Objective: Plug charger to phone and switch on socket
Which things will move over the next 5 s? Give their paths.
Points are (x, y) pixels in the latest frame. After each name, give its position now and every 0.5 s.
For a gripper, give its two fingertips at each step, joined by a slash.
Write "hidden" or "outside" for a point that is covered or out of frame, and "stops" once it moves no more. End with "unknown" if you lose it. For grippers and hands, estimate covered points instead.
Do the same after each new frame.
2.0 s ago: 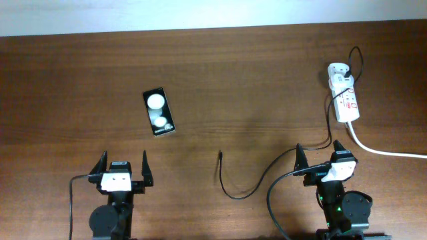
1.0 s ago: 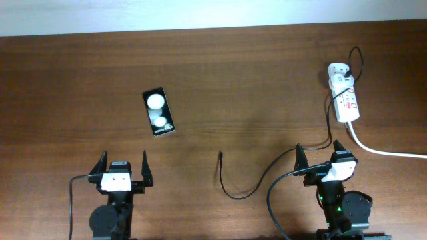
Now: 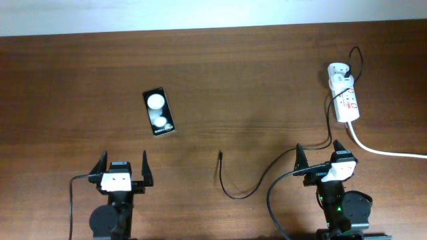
robot's left gripper: (106, 153)/(143, 152) (107, 153)/(144, 152) (97, 129)/(137, 129) (118, 108)/(152, 110) (136, 83)/(168, 76) (144, 89)/(174, 81) (142, 112)/(170, 102) (146, 114)/(173, 105) (143, 109)/(172, 101) (145, 114)/(172, 106) (146, 115)/(173, 107)

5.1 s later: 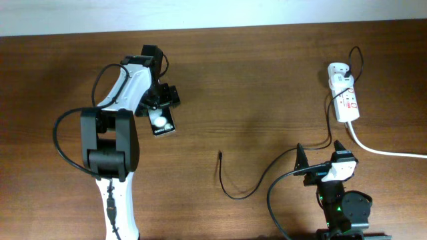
black Galaxy phone: (159, 111) (156, 113) (155, 113) (155, 113) (155, 113) (156, 112) (172, 104) (195, 93) (199, 87) (204, 81) (204, 81)
robot's left gripper: (147, 115)/(174, 107) (139, 120)/(166, 109) (143, 119)/(169, 108) (144, 118)/(170, 107) (146, 118)/(167, 109) (147, 117)/(166, 109) (158, 114)/(176, 104) (199, 95)/(205, 75) (204, 88)/(204, 64) stops

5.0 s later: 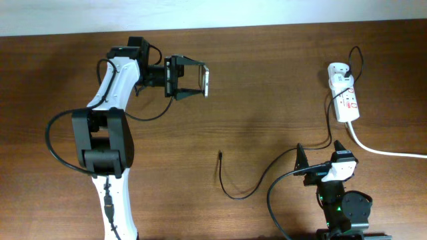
black Galaxy phone: (204, 81) (204, 81) (204, 80) (204, 74) (205, 71) (208, 68) (223, 74) (238, 81) (248, 81) (263, 75) (248, 51)
robot's left gripper: (204, 88)/(204, 64) (204, 88)/(204, 64) (203, 88)/(204, 67) (202, 87)/(205, 67) (195, 75)/(201, 53) (204, 77)/(212, 56) (221, 84)/(230, 63) (235, 90)/(245, 68) (236, 90)/(246, 67) (204, 77)/(217, 48) (203, 49)/(212, 21)
robot's right gripper: (300, 144)/(334, 141) (300, 144)/(334, 141) (300, 144)/(334, 141) (305, 139)/(337, 140) (272, 80)/(297, 81) (255, 75)/(271, 81) (224, 85)/(243, 85) (233, 84)/(249, 87) (242, 86)/(243, 86) (263, 78)/(263, 78) (252, 54)/(252, 55)

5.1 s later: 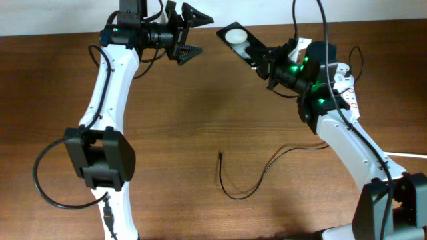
black Galaxy phone: (246, 46) (233, 43) (221, 42) (218, 43) (218, 42) (191, 45) (156, 45) (135, 42) (130, 42) (130, 42) (134, 42)
robot's left gripper: (202, 49)/(212, 20) (215, 39)/(222, 9) (214, 38)/(221, 8) (214, 29)/(217, 17) (216, 23)/(216, 23) (174, 17)/(174, 17) (170, 20)/(170, 20) (131, 17)/(131, 16) stops
robot's right gripper: (247, 51)/(247, 51) (241, 45)/(241, 46) (222, 45)/(222, 45) (219, 46)/(219, 47) (219, 44)/(218, 48) (241, 34)/(239, 59) (220, 135)/(245, 141) (211, 165)/(239, 163) (211, 157)/(234, 159) (220, 160)/(227, 160) (221, 158)/(222, 158)

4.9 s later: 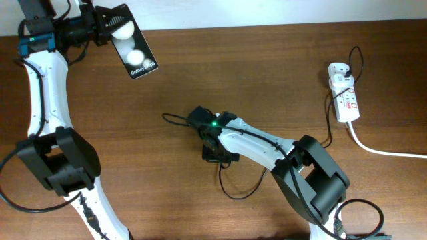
black Galaxy phone: (130, 42) (148, 44) (164, 46) (169, 46) (164, 44) (164, 42) (166, 42) (169, 42) stops
black charger cable: (292, 149) (286, 139) (279, 129) (275, 119) stops
robot's left gripper: (132, 17)/(132, 16) (129, 17)/(129, 16) (167, 20)/(167, 20) (175, 22)/(175, 22) (167, 20)/(167, 20) (166, 18)/(166, 18) (169, 18)/(169, 17) (170, 18)/(170, 17) (176, 18)/(176, 18) stops
robot's right gripper: (220, 158)/(223, 158) (223, 134)/(223, 134) (193, 122)/(193, 122) (182, 91)/(182, 91) (186, 87)/(186, 87) (185, 83)/(185, 83) stops

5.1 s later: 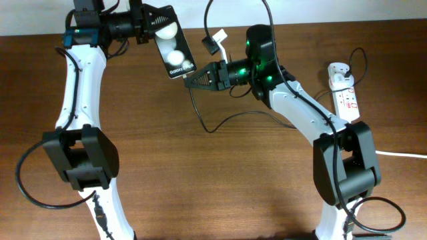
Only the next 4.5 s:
black Galaxy phone: (172, 42) (175, 43) (175, 41) (175, 39) (177, 41) (180, 46) (177, 49) (195, 67) (213, 85) (224, 95)
black charger cable: (275, 118) (276, 118) (276, 118) (276, 117) (276, 118) (276, 121) (276, 121) (279, 124) (282, 127) (284, 129)
robot's left gripper: (176, 18)/(176, 18) (180, 19)/(181, 18) (181, 18)/(181, 18) (179, 16)/(179, 16) (181, 16)/(181, 16) (185, 21)/(185, 21) (180, 21)/(180, 21) (201, 49)/(202, 49) (227, 79)/(228, 79) (232, 79)/(232, 78)
robot's right gripper: (186, 83)/(186, 83) (188, 84)/(188, 84) (190, 82)/(190, 83) (189, 79)/(189, 79) (189, 77)/(189, 77) (190, 57)/(193, 61) (247, 77)/(263, 94) (273, 91)/(300, 98) (266, 96)/(293, 101) (266, 99)/(293, 103)

